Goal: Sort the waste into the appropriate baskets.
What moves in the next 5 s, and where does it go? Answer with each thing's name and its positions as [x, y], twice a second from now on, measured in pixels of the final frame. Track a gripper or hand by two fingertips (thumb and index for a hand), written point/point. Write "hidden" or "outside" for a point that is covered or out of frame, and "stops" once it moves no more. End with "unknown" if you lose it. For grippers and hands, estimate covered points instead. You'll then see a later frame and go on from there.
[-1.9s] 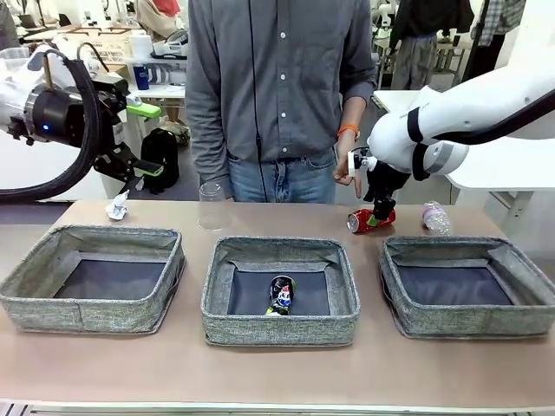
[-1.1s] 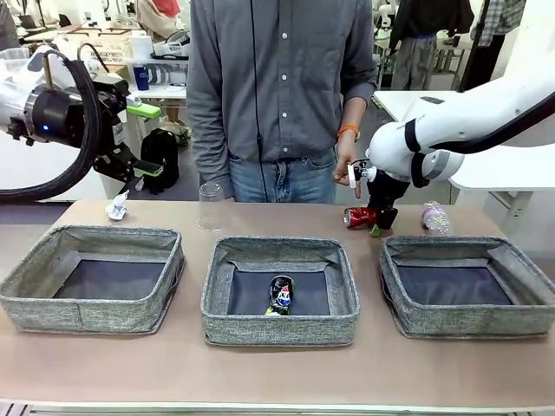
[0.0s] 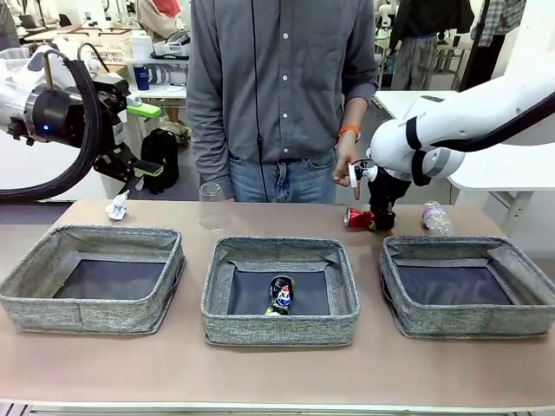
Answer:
red soda can: [369, 219] [376, 212] [402, 193] [441, 164] [426, 145] [412, 126] [379, 93] [314, 62] [278, 42] [282, 39] [282, 39]
hand on the right: [335, 179]/[357, 198] [332, 178]/[354, 197] [325, 191]/[342, 208] [316, 214]/[324, 228] [315, 216]/[323, 230] [314, 218]/[322, 232] [321, 221]/[329, 234] [330, 222]/[337, 235] [332, 222]/[339, 235] [324, 220]/[331, 234] [318, 217]/[326, 230]
robot's right gripper: [372, 221]/[373, 228] [374, 220]/[375, 226] [404, 193]/[402, 198] [447, 172]/[442, 177] [449, 174]/[442, 180] [419, 146]/[412, 152] [399, 118]/[383, 122] [292, 78]/[272, 75] [288, 68]/[268, 67] stops

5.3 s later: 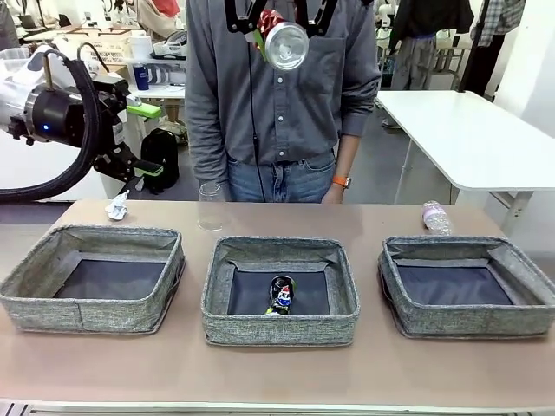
red soda can: [282, 39] [282, 39] [282, 39] [282, 39] [282, 39] [269, 104] [269, 202] [282, 236] [286, 238] [294, 271] [316, 289]
hand on the right: [320, 213]/[328, 225] [309, 180]/[310, 190] [292, 177]/[299, 196] [277, 179]/[292, 207] [271, 180]/[289, 211] [271, 180]/[289, 210] [272, 180]/[289, 210] [272, 180]/[289, 210] [272, 180]/[289, 210] [271, 180]/[288, 210] [272, 179]/[284, 205]
robot's right gripper: [288, 69]/[268, 68] [288, 69]/[268, 68] [288, 69]/[268, 68] [288, 69]/[268, 68] [288, 69]/[268, 68] [273, 129]/[256, 129] [273, 221]/[259, 220] [288, 245]/[274, 243] [301, 243]/[266, 240] [306, 237]/[263, 232] [306, 217]/[262, 205]

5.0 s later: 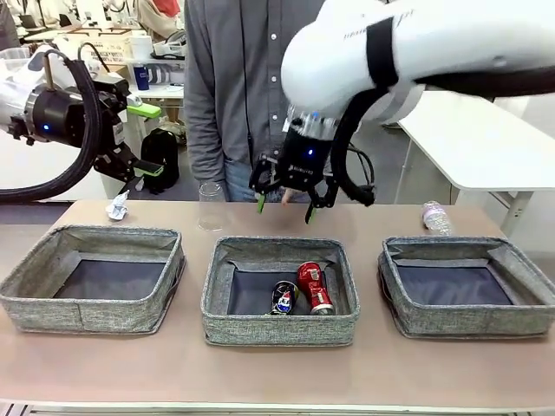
hand on the left: outside outside outside outside outside [227, 153]/[220, 159] [233, 160]/[215, 176] [233, 163]/[216, 180] stops
hand on the right: [272, 179]/[284, 205] [293, 192]/[299, 204] [311, 214]/[318, 228] [309, 217]/[317, 230] [313, 219]/[320, 232] stops
robot's left gripper: [158, 117]/[161, 169] [158, 117]/[160, 169] [158, 117]/[161, 169] [158, 117]/[161, 169] [158, 117]/[161, 169] [158, 117]/[161, 169] [158, 117]/[161, 169] [158, 117]/[161, 169] [164, 93]/[177, 120] [171, 102]/[172, 105] [177, 122]/[186, 116]
robot's right gripper: [306, 217]/[262, 205] [328, 169]/[303, 123] [343, 187]/[329, 133] [343, 180]/[329, 124] stops

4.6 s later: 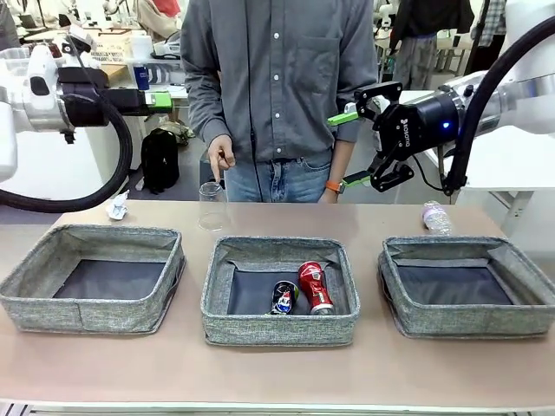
clear plastic cup: [212, 206] [212, 206] [212, 206] [212, 206] [212, 206] [213, 206] [214, 207] [216, 208] [217, 209] [214, 205] [202, 190]
robot's left gripper: [172, 102]/[174, 107] [178, 140]/[191, 130] [185, 187]/[197, 173] [186, 191]/[189, 173] [190, 198]/[192, 180] [198, 215]/[199, 197] [211, 219]/[212, 203] [220, 215]/[219, 201] [224, 213]/[224, 204] [220, 207]/[219, 200] [213, 196]/[214, 192]

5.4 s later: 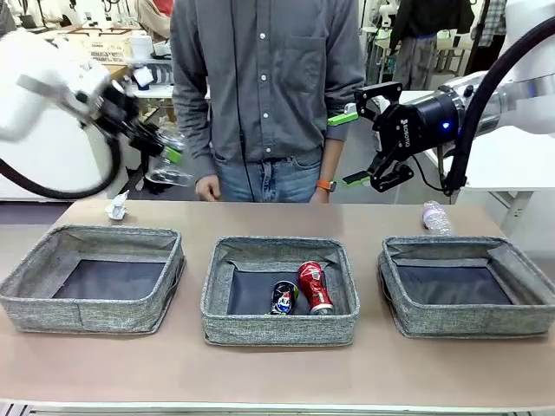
clear plastic cup: [171, 158] [163, 136] [155, 115] [159, 92] [256, 116] [283, 118] [258, 120] [269, 102] [303, 94] [323, 89] [323, 89]
hand on the right: [308, 218]/[315, 232] [307, 218]/[314, 232] [307, 217]/[314, 231] [309, 219]/[317, 233] [327, 221]/[334, 234] [328, 222]/[335, 235] [327, 222]/[334, 235] [325, 222]/[332, 235] [326, 222]/[333, 235] [326, 215]/[332, 227] [326, 196]/[331, 207]
robot's left gripper: [180, 161]/[181, 157] [159, 157]/[163, 156] [156, 153]/[160, 152] [179, 98]/[182, 101] [291, 117]/[283, 119] [310, 118]/[300, 120] [282, 148]/[267, 149] [305, 103]/[287, 105] [348, 90]/[328, 94] stops
robot's right gripper: [344, 180]/[330, 125] [344, 180]/[330, 125] [346, 179]/[332, 124] [435, 164]/[431, 111] [442, 169]/[441, 116] stops

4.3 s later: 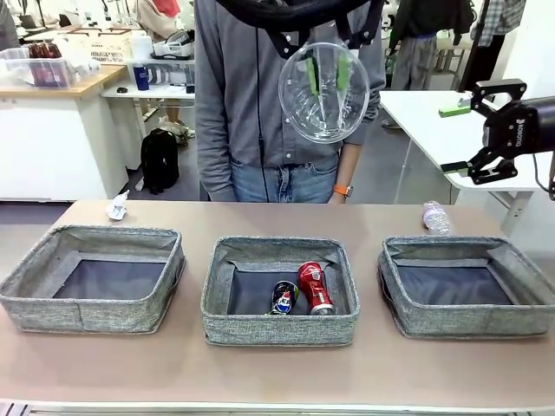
clear plastic cup: [323, 89] [323, 89] [323, 89] [323, 89] [323, 89] [323, 89] [358, 95] [442, 185] [473, 230] [464, 220] [465, 227]
hand on the right: [326, 222]/[333, 235] [326, 204]/[331, 215] [325, 185]/[330, 195] [335, 169]/[337, 179] [367, 179]/[384, 195] [382, 194]/[425, 215] [385, 194]/[427, 215] stops
robot's left gripper: [350, 91]/[330, 95] [350, 91]/[330, 95] [350, 91]/[330, 95] [350, 91]/[330, 95] [350, 91]/[330, 95] [350, 91]/[330, 95] [370, 93]/[349, 97] [479, 180]/[457, 186] [500, 225]/[482, 229] [469, 209]/[454, 212] [473, 220]/[460, 222]
robot's right gripper: [441, 167]/[439, 115] [441, 167]/[439, 115] [441, 167]/[439, 115] [441, 167]/[439, 115] [441, 167]/[439, 115] [441, 167]/[439, 115] [449, 169]/[447, 117] outside outside outside outside

